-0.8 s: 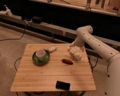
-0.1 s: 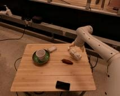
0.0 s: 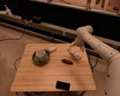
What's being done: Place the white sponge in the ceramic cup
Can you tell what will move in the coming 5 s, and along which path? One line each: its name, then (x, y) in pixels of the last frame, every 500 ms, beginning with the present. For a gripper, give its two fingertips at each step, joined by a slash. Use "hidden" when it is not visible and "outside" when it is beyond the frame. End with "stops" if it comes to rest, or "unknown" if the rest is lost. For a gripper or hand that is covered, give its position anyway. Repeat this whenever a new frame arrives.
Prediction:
robot's right gripper: (82, 52)/(71, 48) (82, 52)/(71, 48) (82, 52)/(71, 48) (82, 52)/(71, 48) (80, 49)/(69, 44) (71, 45)/(62, 38) (71, 45)/(62, 38) (64, 49)/(55, 41) (61, 50)/(52, 43) (56, 50)/(48, 43) (54, 51)/(46, 44)

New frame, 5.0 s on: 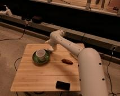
white sponge: (52, 49) (52, 49) (52, 49) (52, 49) (51, 49) (51, 46) (50, 44) (49, 46) (47, 48) (42, 50) (38, 51)
robot's right gripper: (54, 51)/(46, 44) (54, 51)/(46, 45) (55, 52)/(47, 46) (55, 52)/(48, 47) (53, 49)/(51, 48) (53, 48)/(52, 48) (54, 44)/(54, 43) (53, 47)/(53, 46) (52, 49)/(51, 48) (46, 51)/(46, 51) (44, 52)/(40, 51)

